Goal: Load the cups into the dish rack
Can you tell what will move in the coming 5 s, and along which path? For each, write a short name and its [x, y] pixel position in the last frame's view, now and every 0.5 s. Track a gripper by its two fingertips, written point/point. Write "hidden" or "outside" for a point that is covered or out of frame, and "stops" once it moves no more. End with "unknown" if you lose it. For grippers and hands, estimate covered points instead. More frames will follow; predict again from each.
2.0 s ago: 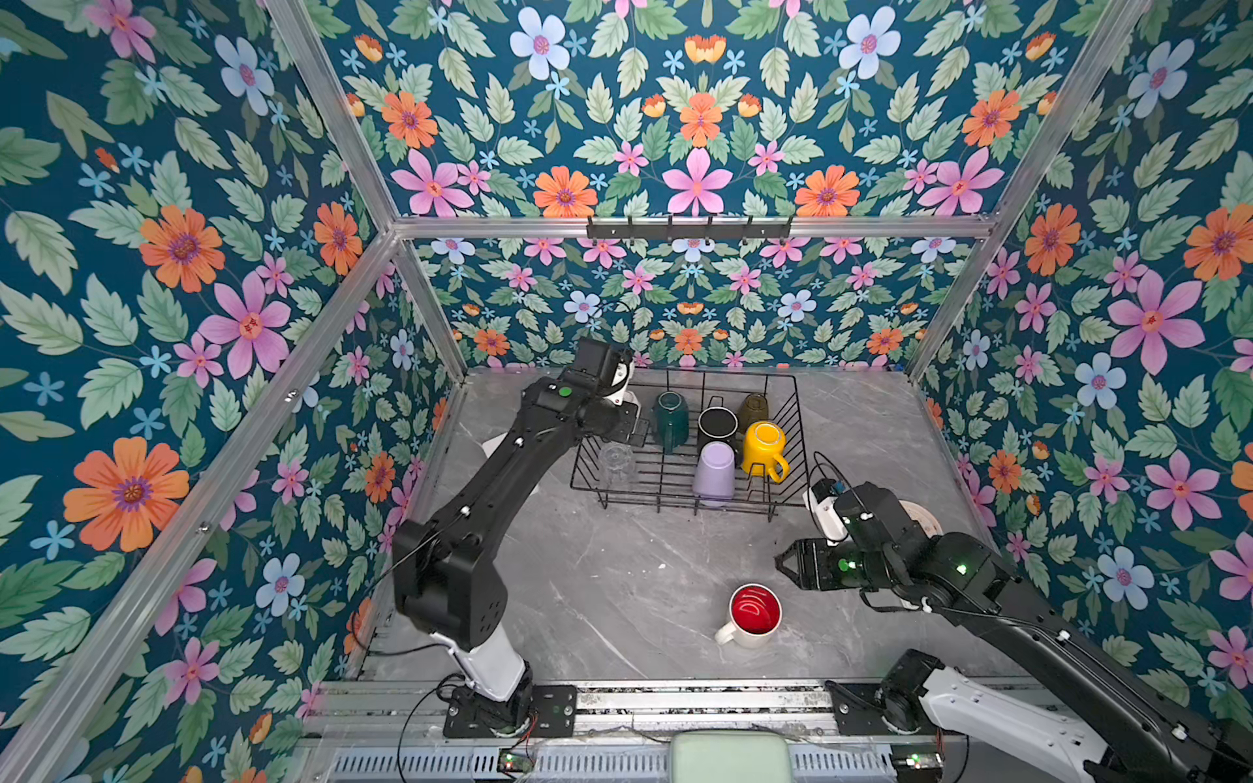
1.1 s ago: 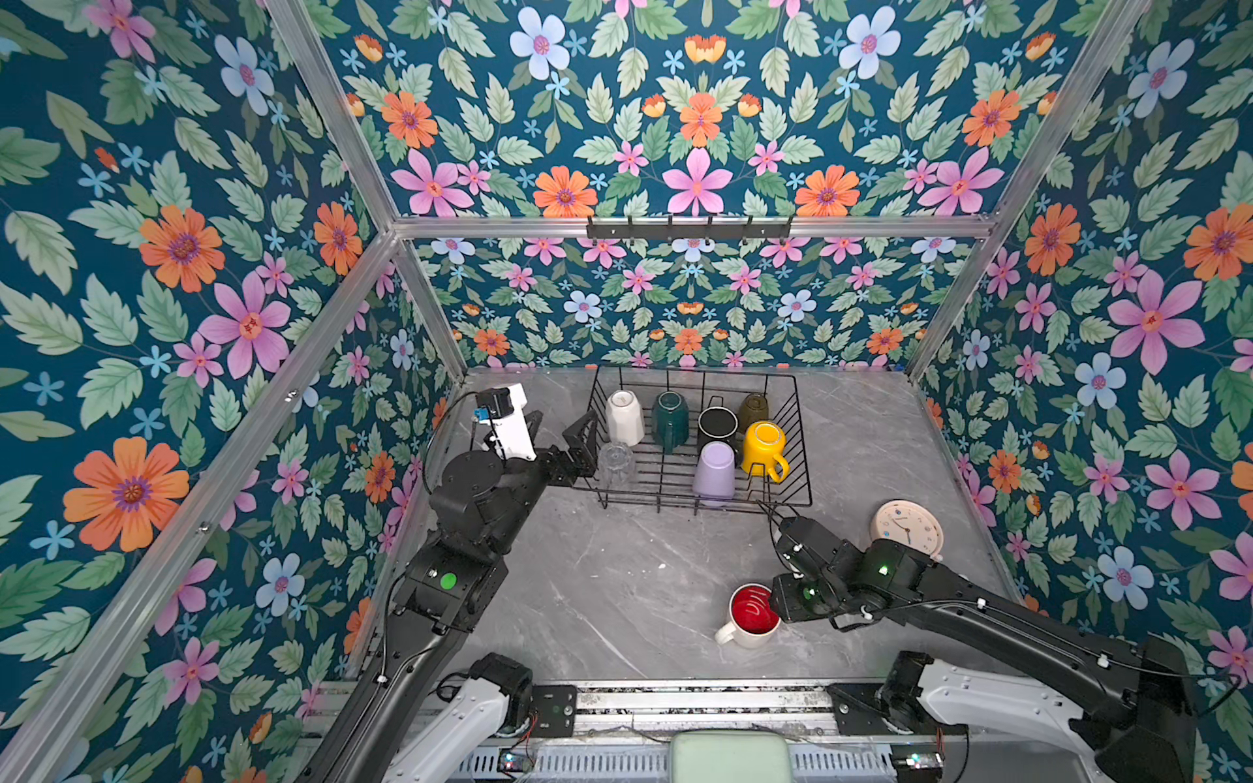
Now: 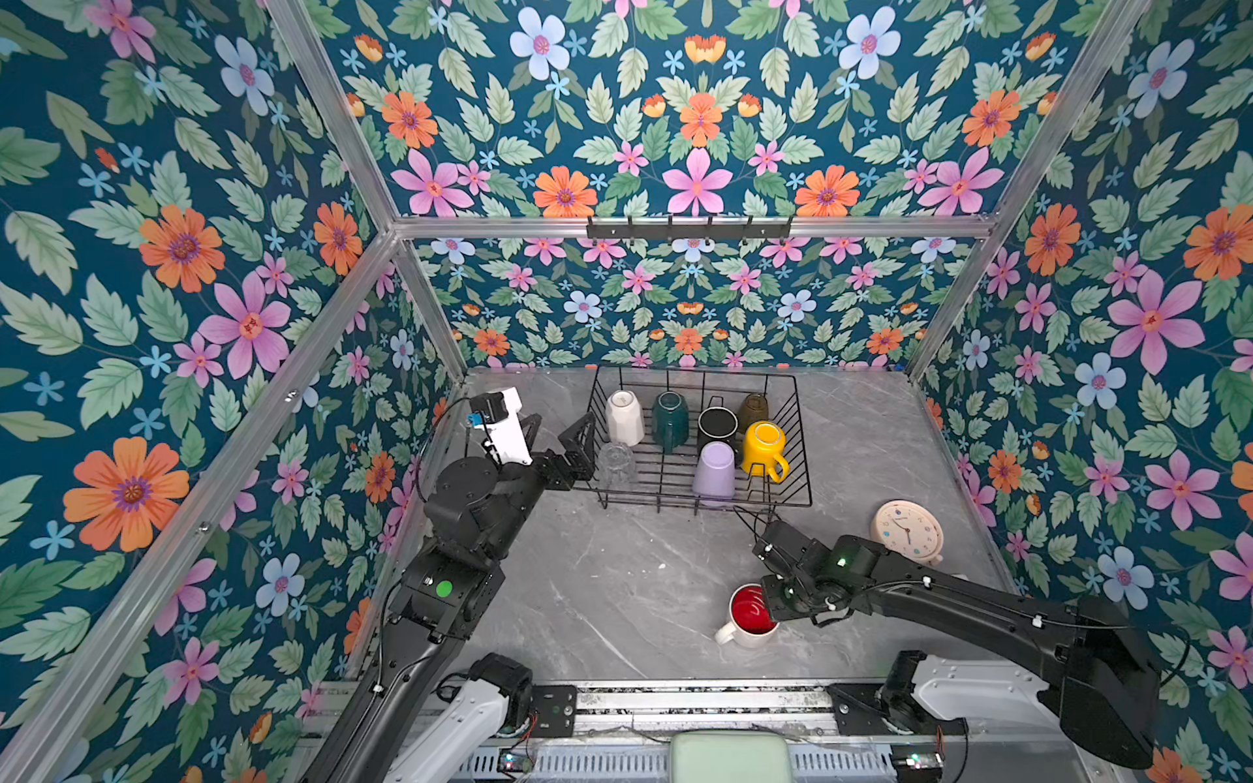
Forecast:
white mug with red interior: [752, 617] [747, 612] [740, 600] [736, 570] [736, 540] [728, 507] [717, 497] [691, 497] [672, 503] [648, 509] [644, 507]
robot's left gripper: [539, 416]/[592, 416] [539, 418]/[593, 418] [541, 423]/[593, 423] [571, 429]/[618, 444] [632, 455]/[658, 495] [651, 474]/[666, 518] [654, 476]/[666, 522] [655, 473]/[668, 519] [657, 476]/[668, 523] [658, 479]/[667, 528] [662, 484]/[668, 524]
robot's right gripper: [769, 606]/[780, 605] [767, 606]/[771, 605] [760, 597]/[764, 596] [756, 570]/[760, 570] [750, 545]/[752, 546] [735, 513]/[736, 515] [724, 500]/[724, 501] [696, 503]/[697, 505] [678, 510]/[678, 511] [656, 515]/[656, 516] [651, 515]/[652, 517]

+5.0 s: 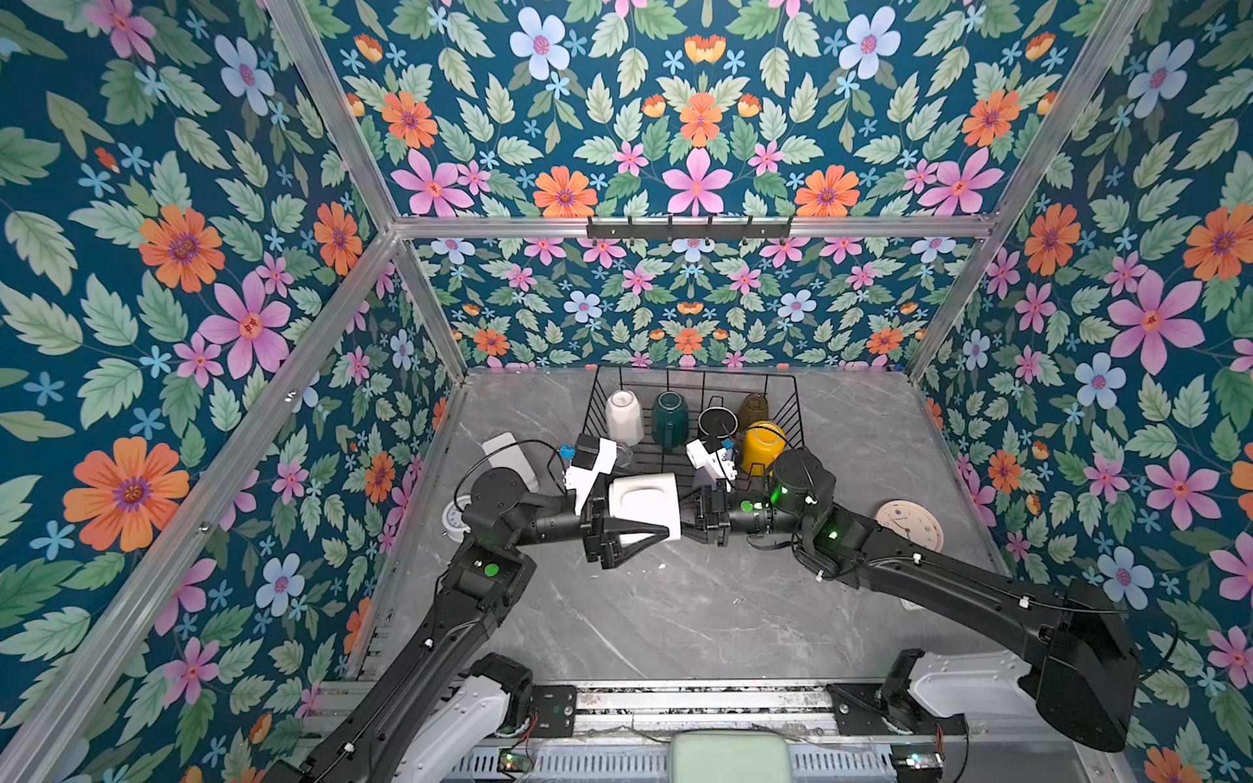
white mug with red interior: [644, 507] [644, 507] [640, 504] [642, 500] [642, 490] [640, 471] [651, 435] [658, 432] [661, 451] [665, 467] [666, 470]
robot's left gripper: [662, 484]/[668, 525] [662, 480]/[668, 527] [663, 484]/[668, 526] [663, 480]/[669, 523] [658, 471]/[669, 511] [652, 459]/[670, 492] [639, 436]/[672, 449] [642, 440]/[679, 449] [650, 454]/[687, 468] [649, 468]/[684, 483] [647, 472]/[682, 486]
robot's right gripper: [651, 515]/[652, 517] [650, 515]/[650, 517] [647, 513]/[648, 514] [649, 509]/[650, 515] [681, 507]/[681, 516] [763, 511]/[789, 518] [784, 517]/[820, 524] [798, 525]/[834, 530] stops

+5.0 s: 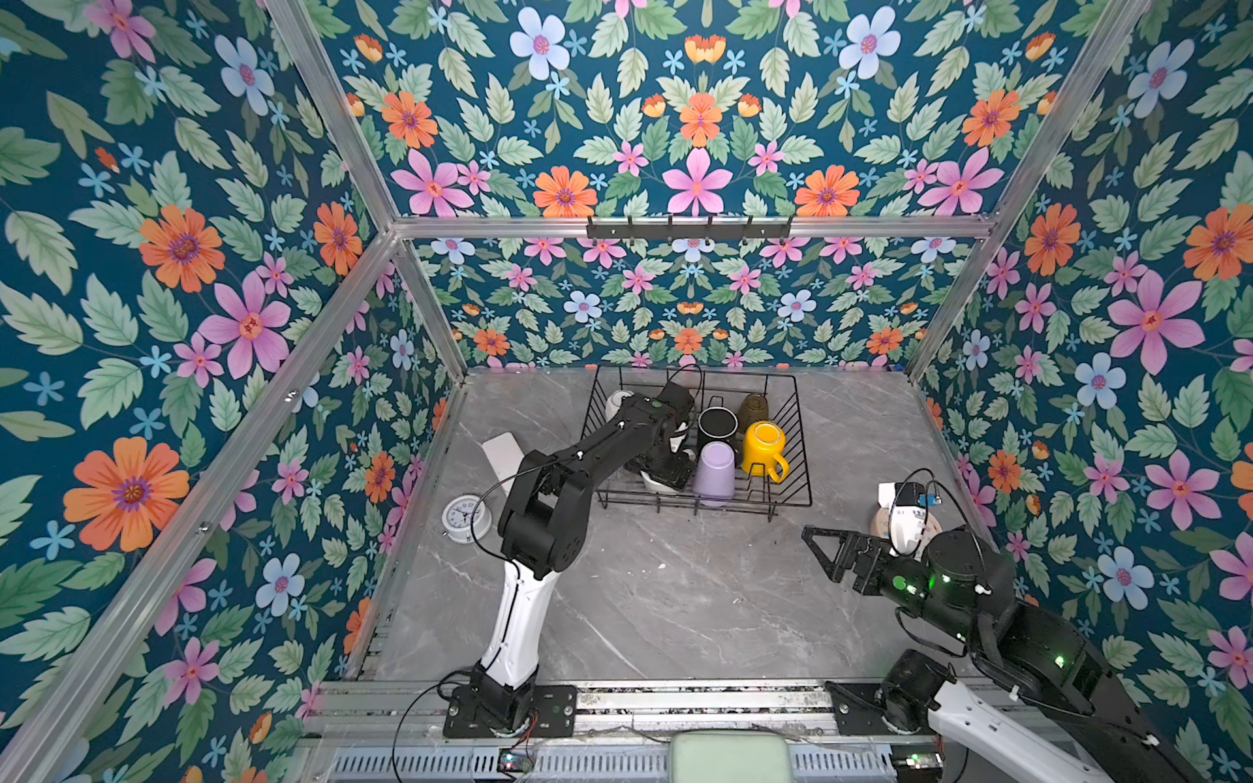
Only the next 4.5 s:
robot's left gripper: [646, 472]/[681, 486] [645, 472]/[682, 487] [645, 471]/[684, 485] [648, 459]/[688, 471] [628, 430]/[673, 438] [545, 442]/[602, 446] [478, 487]/[531, 477] [483, 484]/[532, 475] stops
robot's right gripper: [802, 533]/[837, 539] [802, 534]/[837, 540] [800, 534]/[835, 540] [801, 532]/[836, 538] [796, 523]/[835, 525] [819, 491]/[863, 507] [842, 488]/[891, 499] [829, 487]/[876, 489] stops

